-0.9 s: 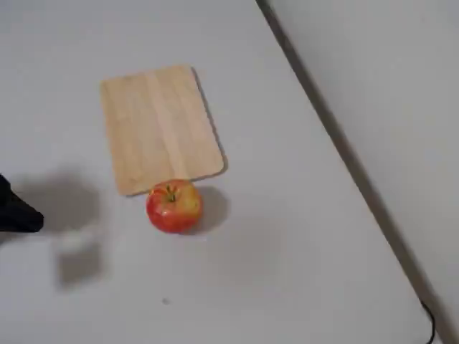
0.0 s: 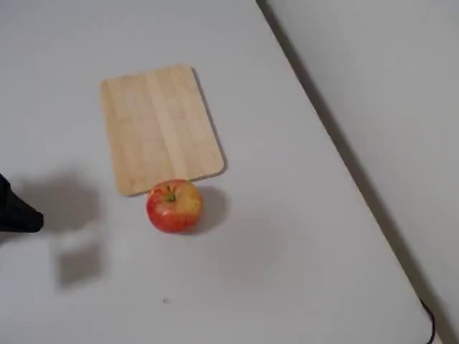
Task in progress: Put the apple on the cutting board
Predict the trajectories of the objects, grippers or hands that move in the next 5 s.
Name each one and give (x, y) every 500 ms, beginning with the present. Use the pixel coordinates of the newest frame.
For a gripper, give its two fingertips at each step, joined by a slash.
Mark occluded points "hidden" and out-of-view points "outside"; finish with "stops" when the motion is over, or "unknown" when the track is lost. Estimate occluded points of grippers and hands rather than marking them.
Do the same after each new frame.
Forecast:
red and yellow apple: (174, 206) (174, 206) (174, 206) (174, 206) (174, 206) (174, 206) (174, 206) (173, 199) (164, 163) (155, 127) (153, 110)
black robot gripper: (42, 218)/(40, 228) (44, 216)/(41, 227) (45, 215)/(42, 226) (78, 193)/(57, 222) (133, 157)/(82, 217) (174, 146)/(107, 216) (192, 169)/(132, 223) (204, 180)/(150, 221) (192, 143)/(144, 184) (179, 107)/(137, 147) (180, 78)/(137, 134)

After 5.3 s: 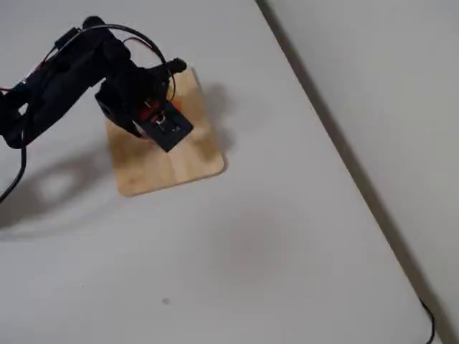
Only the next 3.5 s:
black robot gripper: (185, 65)/(140, 136) (126, 101)/(95, 152) (67, 137)/(50, 168) (9, 173)/(6, 184) (33, 203)/(30, 214) (37, 210)/(35, 221) stops

